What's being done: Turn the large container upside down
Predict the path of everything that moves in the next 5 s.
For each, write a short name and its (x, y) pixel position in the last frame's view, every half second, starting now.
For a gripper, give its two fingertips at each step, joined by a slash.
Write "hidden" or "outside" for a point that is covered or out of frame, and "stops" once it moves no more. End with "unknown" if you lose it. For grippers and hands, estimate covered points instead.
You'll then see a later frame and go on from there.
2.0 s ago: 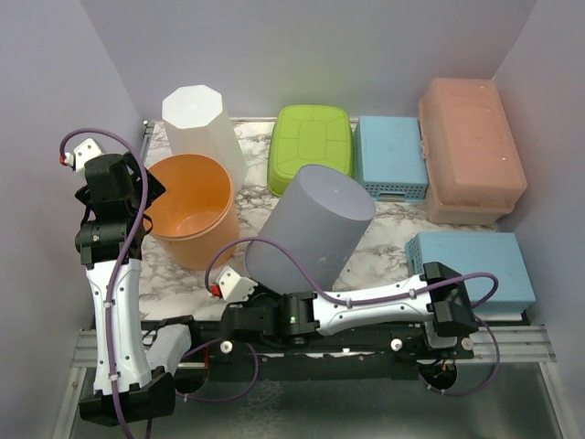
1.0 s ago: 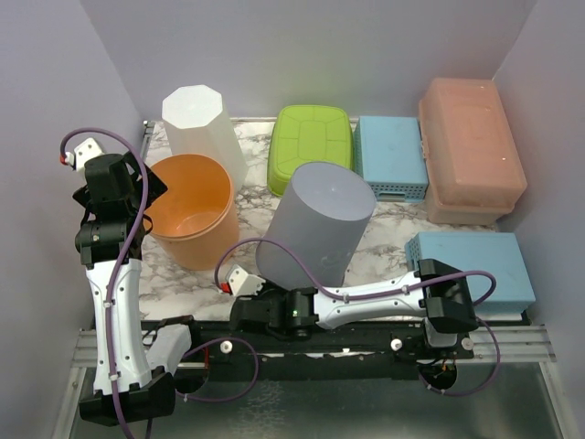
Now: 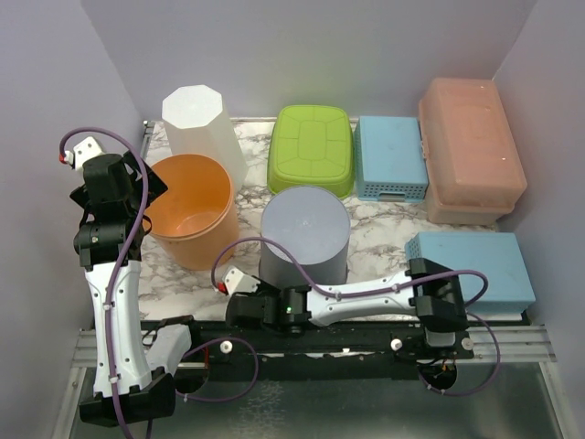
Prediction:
gray cylindrical bin: (304, 248) (304, 248) (304, 248) (306, 248) (330, 241) (345, 235) (348, 234) (353, 231) (358, 229) stops
robot's left gripper: (117, 202)/(150, 178) (112, 204)/(146, 180) (111, 204)/(146, 180) (111, 204)/(146, 180) (115, 208)/(149, 185) (119, 206)/(153, 184) (115, 206)/(150, 184) (118, 214)/(152, 192) (125, 225)/(157, 205) (128, 228)/(158, 209) (133, 228)/(160, 211)
robot's right gripper: (264, 300)/(270, 291) (232, 292)/(246, 270) (233, 249)/(259, 225) (254, 232)/(281, 211) (289, 220)/(319, 205) (292, 215)/(319, 196) (268, 238)/(290, 220) (287, 245)/(310, 227) (237, 222)/(260, 206) (215, 198)/(235, 194) (214, 199)/(228, 198)

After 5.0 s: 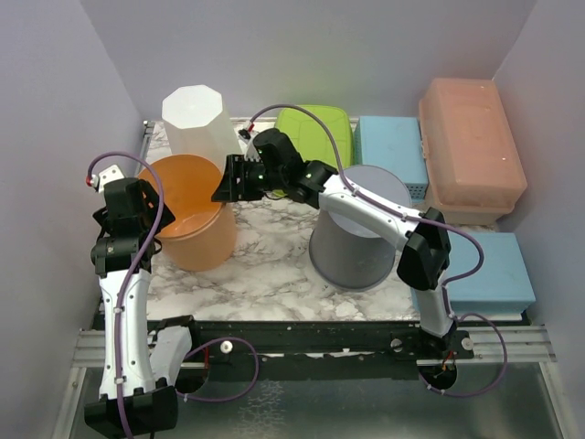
orange capybara bucket: (187, 213) (187, 211) (187, 209) (190, 201) (193, 198) (207, 214) (227, 197) (238, 180) (247, 193) (235, 221) (231, 229)
robot's left gripper: (133, 229)/(160, 211) (140, 226)/(160, 213) (141, 224)/(164, 210) (135, 216)/(167, 195) (125, 185)/(164, 167) (124, 199)/(163, 181) (118, 195)/(157, 175) (115, 196)/(154, 175) (121, 197)/(159, 177) (154, 212)/(183, 196) (177, 232)/(189, 225)
robot's right gripper: (213, 199)/(227, 198) (220, 198)/(227, 198) (224, 199)/(229, 200) (229, 194)/(233, 194) (239, 197)/(242, 197) (251, 194)/(254, 194) (266, 178)/(270, 178) (276, 151)/(280, 150) (277, 159)/(280, 157) (266, 183)/(268, 182) (259, 185)/(261, 185)

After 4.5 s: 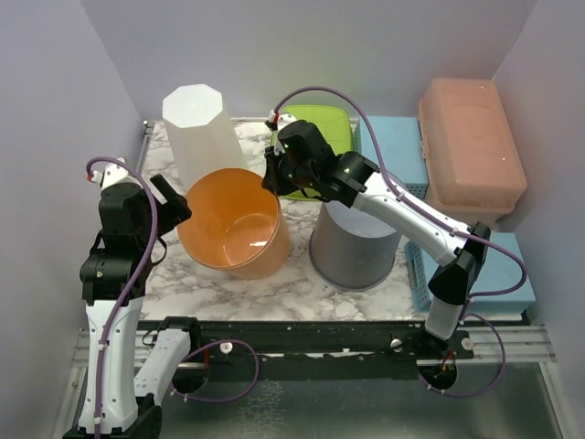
orange capybara bucket: (234, 223) (231, 229) (229, 233) (229, 233) (232, 227) (243, 198) (256, 183) (253, 210) (235, 220) (227, 220) (226, 223)
robot's left gripper: (155, 214)/(184, 198) (178, 232)/(188, 226) (182, 237)/(183, 236) (182, 238)/(183, 237) (177, 236)/(196, 225) (162, 213)/(192, 194) (124, 226)/(157, 200) (116, 222)/(148, 197) (125, 231)/(155, 207) (133, 236)/(162, 211) (148, 231)/(173, 204)
robot's right gripper: (265, 183)/(268, 182) (258, 186)/(260, 185) (256, 196)/(262, 195) (254, 196)/(260, 195) (258, 193)/(260, 192) (274, 159)/(276, 159) (264, 150)/(266, 148) (253, 183)/(254, 182) (233, 221)/(234, 220) (224, 260)/(233, 249) (231, 222)/(249, 207)

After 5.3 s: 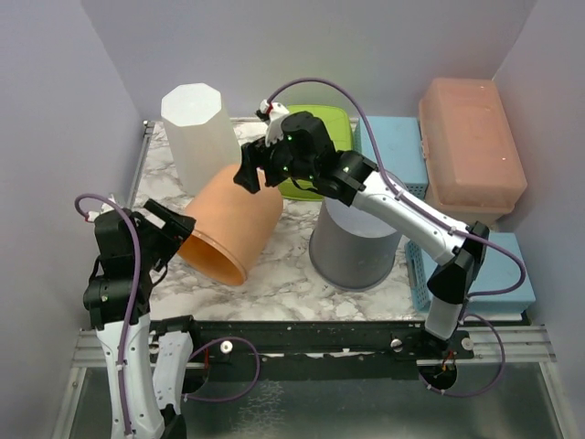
orange capybara bucket: (229, 224) (229, 222) (229, 223) (229, 228) (229, 230) (230, 230) (231, 218) (220, 204) (223, 205) (229, 207) (243, 210)
robot's left gripper: (175, 242)/(194, 219) (199, 246)/(209, 231) (200, 240)/(207, 232) (201, 239)/(206, 233) (201, 239)/(206, 233) (202, 242)/(206, 236) (203, 241)/(208, 235) (206, 265)/(214, 254) (206, 263)/(214, 252) (204, 263)/(214, 251) (170, 231)/(190, 213)
robot's right gripper: (236, 178)/(259, 166) (237, 175)/(258, 167) (245, 181)/(263, 175) (239, 185)/(255, 177) (246, 184)/(268, 180) (248, 187)/(264, 186) (247, 178)/(264, 176) (233, 178)/(248, 172) (206, 209)/(217, 201) (213, 196)/(237, 184) (267, 158)/(294, 159)

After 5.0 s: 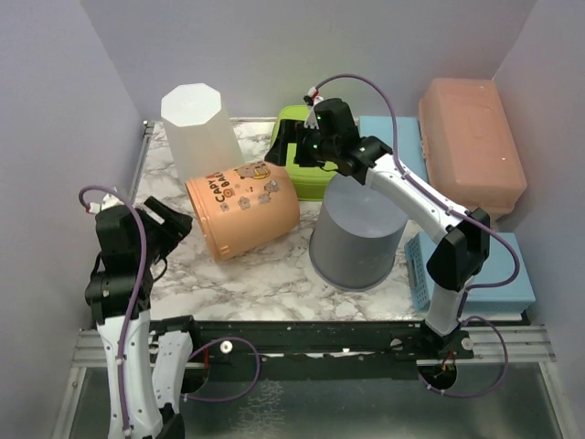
orange capybara bucket: (243, 209) (248, 219) (250, 226) (250, 229) (249, 232) (247, 235) (244, 231) (244, 229) (246, 231) (250, 264) (256, 287)
robot's left gripper: (171, 235)/(190, 216) (183, 207)/(196, 196) (194, 215)/(206, 206) (198, 216)/(203, 212) (201, 219)/(204, 216) (197, 220)/(200, 217) (193, 218)/(196, 215) (187, 222)/(190, 218) (185, 229)/(187, 225) (197, 250)/(200, 246) (204, 258)/(208, 252)
robot's right gripper: (266, 159)/(293, 160) (261, 168)/(284, 172) (261, 175)/(284, 178) (260, 175)/(281, 177) (254, 163)/(280, 162) (266, 183)/(293, 179) (259, 193)/(282, 193) (250, 180)/(272, 180) (243, 179)/(267, 178) (216, 192)/(237, 187) (215, 232)/(236, 224)

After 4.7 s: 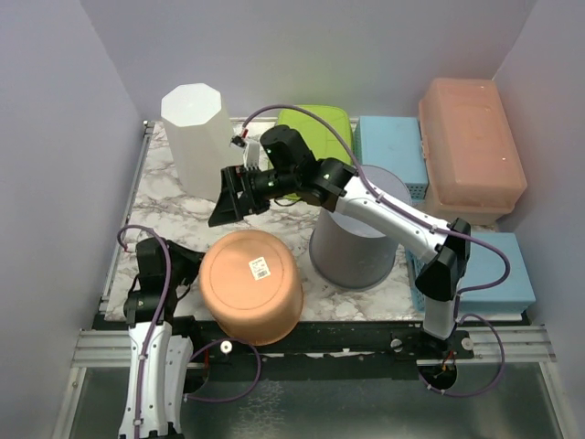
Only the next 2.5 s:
orange capybara bucket: (251, 287) (261, 286) (264, 285) (263, 275) (261, 249) (261, 233)
robot's left gripper: (205, 257)/(207, 254) (198, 252)/(207, 238) (182, 242)/(200, 219) (176, 238)/(196, 215) (168, 232)/(189, 208) (156, 220)/(182, 195)
robot's right gripper: (210, 225)/(229, 218) (242, 229)/(261, 203) (265, 291)/(263, 246) (251, 303)/(244, 261) (236, 267)/(241, 227) (225, 214)/(245, 174)

